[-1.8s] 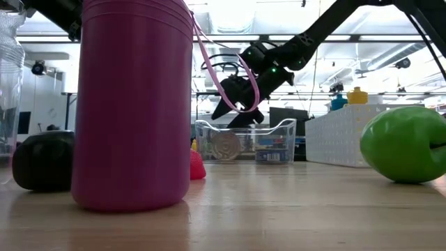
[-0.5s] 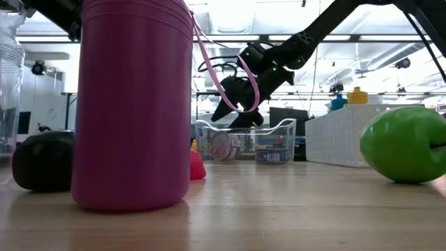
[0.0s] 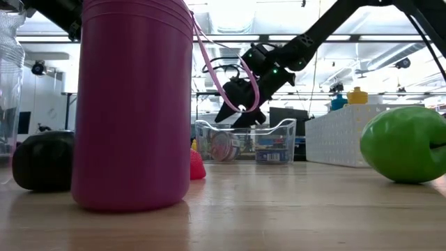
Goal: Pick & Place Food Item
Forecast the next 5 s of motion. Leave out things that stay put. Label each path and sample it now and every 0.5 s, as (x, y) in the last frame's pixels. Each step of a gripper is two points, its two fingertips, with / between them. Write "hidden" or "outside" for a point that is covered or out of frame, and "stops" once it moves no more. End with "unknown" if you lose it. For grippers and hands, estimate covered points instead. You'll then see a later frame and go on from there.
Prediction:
red-labelled tin can: (224, 146) (220, 146) (220, 146) (221, 146) (220, 146) (220, 146) (219, 146) (217, 146) stops
robot's right gripper: (216, 122)/(230, 131) (212, 123)/(227, 135) (204, 114)/(217, 129) (206, 122)/(218, 134) (208, 128)/(221, 141) (208, 125)/(219, 143) (216, 118)/(225, 137) (219, 115)/(226, 133) (214, 119)/(228, 127) (215, 133)/(229, 138) (216, 135)/(228, 137)

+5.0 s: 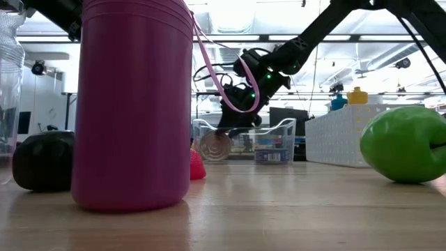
red-labelled tin can: (215, 146) (208, 145) (207, 145) (207, 145) (207, 145) (207, 145) (207, 145) (208, 145) (217, 137) (224, 142) (227, 145)
robot's right gripper: (216, 135)/(228, 137) (214, 129)/(222, 138) (216, 122)/(222, 135) (216, 124)/(226, 131) (214, 135)/(223, 139) (211, 140)/(221, 143) (208, 141)/(216, 144) (210, 142)/(215, 144) (220, 128)/(223, 134) (227, 134)/(229, 141) (225, 130)/(230, 142)

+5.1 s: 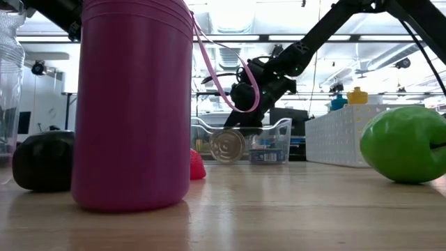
red-labelled tin can: (227, 146) (228, 146) (228, 144) (228, 141) (229, 145) (227, 146) (225, 149) (222, 153) stops
robot's right gripper: (224, 127)/(229, 139) (229, 138)/(233, 145) (228, 139)/(231, 143) (231, 133)/(233, 141) (233, 138)/(235, 146) (231, 141)/(235, 150) (229, 136)/(237, 152) (234, 121)/(243, 134) (252, 74)/(259, 84) (270, 50)/(270, 61) (278, 52)/(273, 63)

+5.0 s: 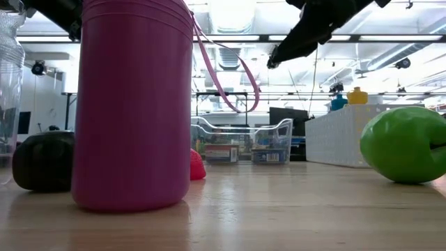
robot's left gripper: (147, 69)/(154, 64) (151, 32)/(154, 20) outside outside outside outside outside outside outside outside outside

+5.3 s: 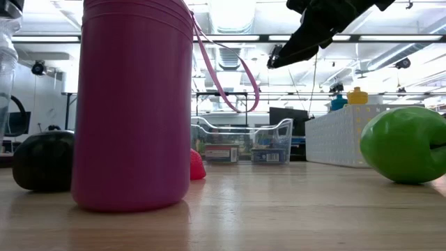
clear bottle with black cap: (0, 89) hidden hidden (183, 98) (201, 101) (214, 105) (210, 108) (207, 108) (207, 108) (212, 108) (221, 108)
robot's left gripper: outside outside (100, 26)/(102, 22) (161, 22)/(162, 18) (203, 30)/(204, 25) (212, 42)/(213, 39) (214, 43)/(217, 37) (212, 30)/(214, 21) (164, 17)/(163, 8) (154, 79)/(154, 73) (165, 113)/(165, 109)
robot's right gripper: (280, 56)/(275, 67) (280, 56)/(275, 66) (280, 57)/(275, 67) (285, 55)/(279, 66) (305, 45)/(297, 58) (308, 42)/(300, 56) stops

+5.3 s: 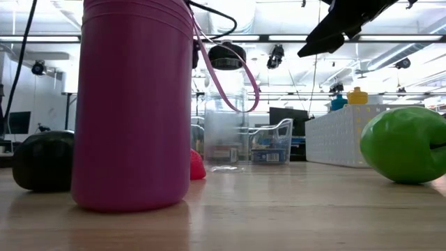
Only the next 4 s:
robot's left gripper: (180, 114)/(181, 110) (203, 105)/(205, 100) (204, 96)/(205, 91) (180, 44)/(181, 39) (169, 32)/(168, 25) stops
robot's right gripper: (307, 42)/(299, 56) (307, 42)/(299, 57) (307, 42)/(299, 56) (307, 42)/(299, 56) (307, 44)/(299, 57) (285, 47)/(281, 61) (256, 67)/(254, 81) (245, 70)/(245, 84) (241, 70)/(241, 84)

